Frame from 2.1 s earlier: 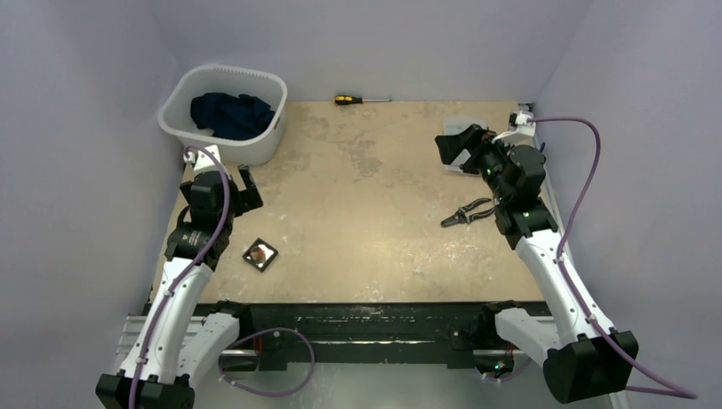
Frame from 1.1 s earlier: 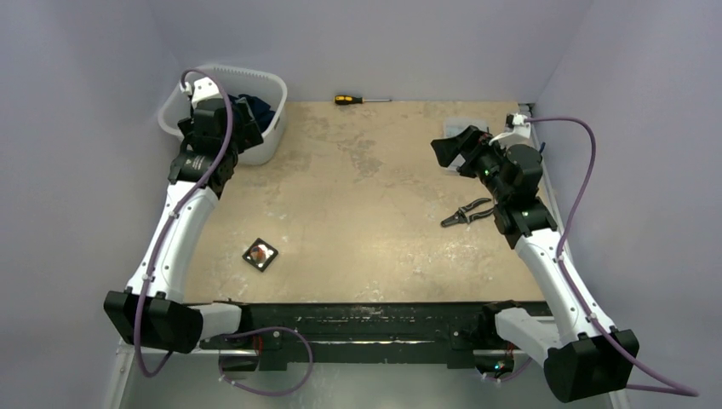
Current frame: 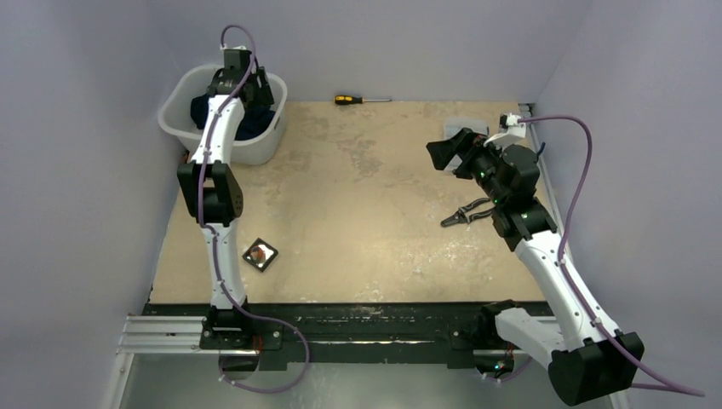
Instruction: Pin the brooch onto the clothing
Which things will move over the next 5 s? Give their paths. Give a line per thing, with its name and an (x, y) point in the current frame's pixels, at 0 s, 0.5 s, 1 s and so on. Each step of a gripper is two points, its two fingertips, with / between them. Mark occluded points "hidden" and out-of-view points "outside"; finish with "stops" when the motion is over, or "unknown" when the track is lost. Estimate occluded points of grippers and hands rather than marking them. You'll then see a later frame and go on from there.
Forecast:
navy T-shirt: (231, 115) (231, 115) (231, 115) (231, 115) (233, 114) (239, 111) (244, 101) (255, 86) (271, 70) (302, 100) (327, 165)
robot's left gripper: (246, 107)/(267, 101) (251, 114)/(268, 109) (258, 117)/(268, 114) (269, 114)/(269, 114) (265, 102)/(265, 102) (257, 84)/(257, 84) (245, 48)/(245, 48) (250, 7)/(250, 7) outside outside (321, 54)/(321, 54)
robot's right gripper: (432, 145)/(458, 150) (426, 147)/(454, 151) (425, 147)/(453, 151) (426, 147)/(455, 151) (427, 145)/(455, 149) (427, 143)/(456, 147) (428, 142)/(456, 146) (433, 141)/(460, 144) (441, 141)/(469, 140) (446, 144)/(474, 137) (403, 190)/(422, 178)

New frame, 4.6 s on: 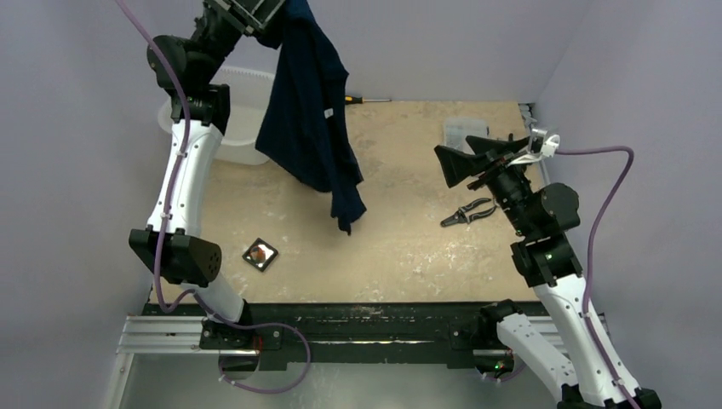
navy T-shirt: (311, 120) (333, 182) (333, 184) (333, 184) (333, 184) (333, 184) (333, 185) (341, 165) (352, 145) (366, 149) (375, 172)
robot's left gripper: outside (323, 62)/(323, 62) (324, 69)/(324, 69) (324, 71)/(324, 71) (324, 71)/(324, 71) (324, 72)/(324, 72) (323, 74)/(323, 74) (308, 71)/(308, 71) (281, 63)/(281, 63) (245, 64)/(245, 64) (230, 76)/(230, 76)
robot's right gripper: (440, 148)/(468, 139) (398, 202)/(416, 191) (382, 204)/(399, 189) (379, 201)/(392, 192) (371, 191)/(383, 183) (366, 190)/(374, 183) (370, 184)/(370, 184) (394, 137)/(394, 137) (434, 103)/(434, 103) (489, 87)/(489, 87) (519, 107)/(519, 107)

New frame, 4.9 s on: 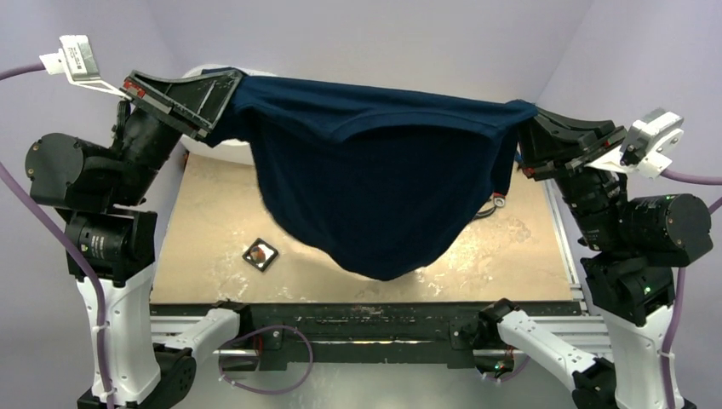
navy T-shirt: (373, 169) (383, 192) (388, 213) (378, 238) (369, 254) (370, 250) stops
robot's left gripper: (232, 74)/(232, 74) (208, 106)/(208, 106) (199, 132)/(199, 132) (272, 146)/(272, 146) (287, 173)/(287, 173) (292, 169)/(292, 169) (286, 162)/(290, 157) (286, 164)/(303, 154) (313, 164)/(331, 165) (336, 177)/(351, 186) (340, 181)/(351, 189)
robot's right gripper: (518, 105)/(518, 105) (563, 125)/(563, 125) (610, 148)/(610, 148) (454, 105)/(454, 105) (428, 131)/(428, 131) (420, 132)/(420, 132) (405, 128)/(423, 126) (405, 118)/(432, 117) (418, 131)/(448, 130) (422, 148)/(453, 151) (426, 150)/(457, 153)

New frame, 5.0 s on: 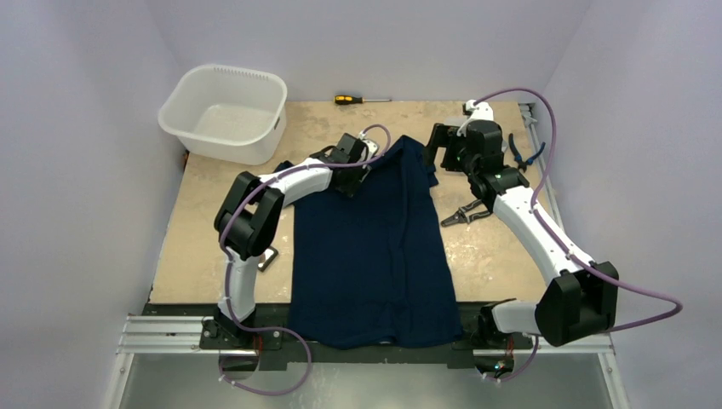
robot's left gripper: (340, 180)/(351, 187) (345, 173)/(345, 173) (342, 151)/(342, 151) (332, 147)/(332, 147) (331, 137)/(331, 137) (313, 119)/(334, 125) (300, 111)/(326, 114) (250, 173)/(267, 169) (242, 192)/(253, 186) (251, 194)/(261, 187) (253, 190)/(260, 184)
robot's right gripper: (426, 150)/(457, 153) (428, 150)/(459, 153) (426, 154)/(456, 156) (424, 156)/(454, 158) (421, 161)/(450, 163) (416, 165)/(445, 167) (412, 156)/(440, 161) (404, 163)/(430, 169) (404, 169)/(430, 175) stops

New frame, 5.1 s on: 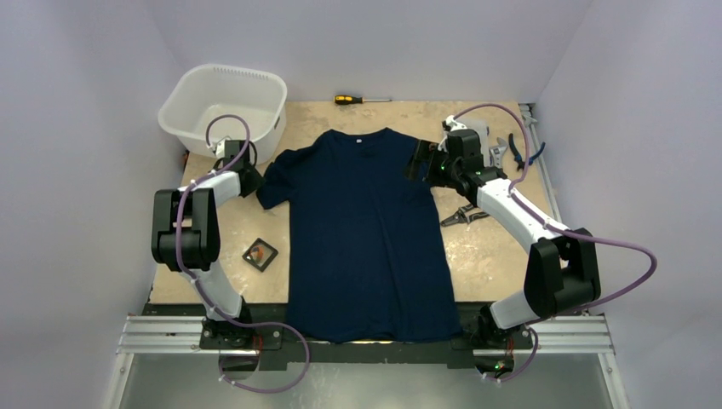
robot's left gripper: (253, 188)/(259, 184) (255, 186)/(255, 186) (258, 193)/(263, 191) (260, 198)/(271, 192) (266, 192)/(279, 186) (271, 183)/(290, 175) (273, 179)/(288, 174) (256, 178)/(273, 170) (261, 188)/(270, 183) (263, 181)/(263, 181) (243, 187)/(255, 182)

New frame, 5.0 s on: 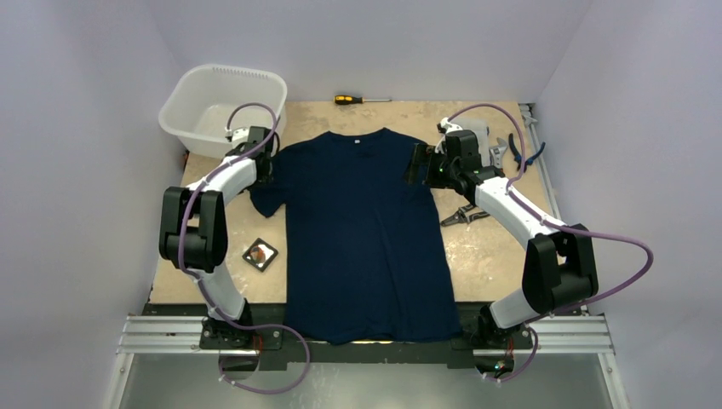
clear plastic parts box: (466, 146) (466, 146) (467, 146) (468, 146) (473, 145) (478, 144) (481, 143) stops
robot's left gripper: (239, 188)/(255, 182) (238, 174)/(259, 168) (255, 190)/(277, 187) (259, 188)/(280, 185) stops
robot's right gripper: (404, 176)/(431, 179) (413, 170)/(439, 176) (424, 167)/(436, 171) (431, 155)/(442, 160) (446, 147)/(455, 152) (440, 162)/(453, 168) (433, 177)/(444, 181) (434, 179)/(435, 180) (438, 164)/(438, 164) (459, 133)/(459, 133) (466, 130)/(466, 130)

